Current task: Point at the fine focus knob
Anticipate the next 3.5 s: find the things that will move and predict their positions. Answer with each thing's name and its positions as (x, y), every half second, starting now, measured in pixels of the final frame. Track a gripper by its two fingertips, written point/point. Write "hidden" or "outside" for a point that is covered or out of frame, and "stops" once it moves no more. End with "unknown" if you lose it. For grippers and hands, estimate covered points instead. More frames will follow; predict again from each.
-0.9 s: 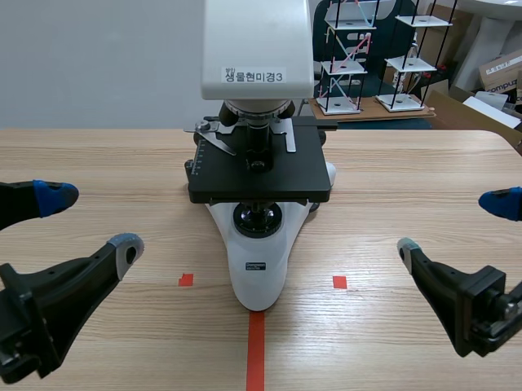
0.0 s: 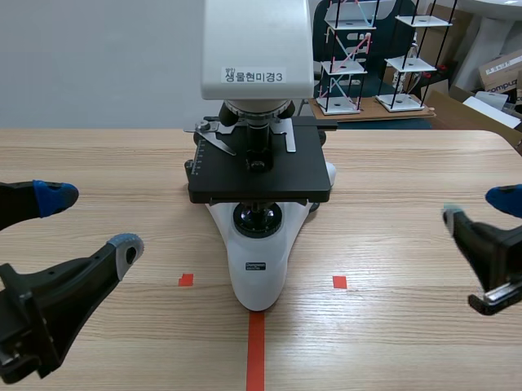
robot's right gripper: (458, 205)/(493, 190) (493, 170)/(493, 170) (441, 153)/(441, 153) (400, 120)/(400, 120) (393, 125)/(394, 124) stops

